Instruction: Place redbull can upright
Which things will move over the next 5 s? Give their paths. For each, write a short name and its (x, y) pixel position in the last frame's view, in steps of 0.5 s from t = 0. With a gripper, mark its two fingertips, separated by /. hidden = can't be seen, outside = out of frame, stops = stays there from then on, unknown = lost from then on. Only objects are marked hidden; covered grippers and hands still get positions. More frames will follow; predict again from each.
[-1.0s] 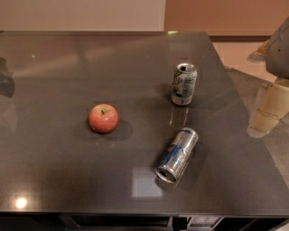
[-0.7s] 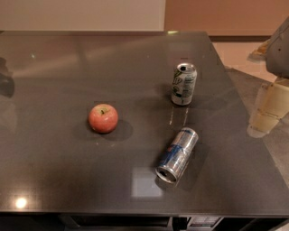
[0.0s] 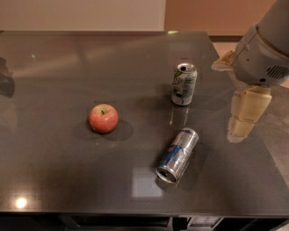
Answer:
blue and silver Red Bull can: (177, 155) (177, 155) (177, 155) (177, 155) (177, 155) (177, 155) (180, 156) (180, 144) (182, 134) (175, 132) (171, 130)
robot gripper with beige fingers: (213, 67)/(233, 140) (191, 83)/(227, 152) (169, 99)/(221, 164) (152, 115)/(217, 174) (144, 132)/(216, 180) (154, 152)/(201, 182) (161, 161)/(188, 176) (161, 145)/(184, 164) (161, 129)/(178, 152) (158, 121)/(168, 146) (159, 117)/(164, 140)

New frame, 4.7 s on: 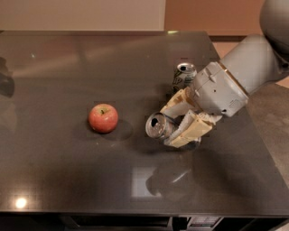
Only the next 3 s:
blue and silver Red Bull can: (173, 132) (170, 129) (168, 126) (168, 131) (168, 135) (167, 137) (167, 139)
robot gripper with beige fingers: (158, 119)/(165, 143) (160, 115)/(164, 138) (162, 111)/(162, 132) (164, 116)/(163, 136) (165, 120)/(163, 139) (163, 119)/(164, 147) (161, 107)/(171, 163)

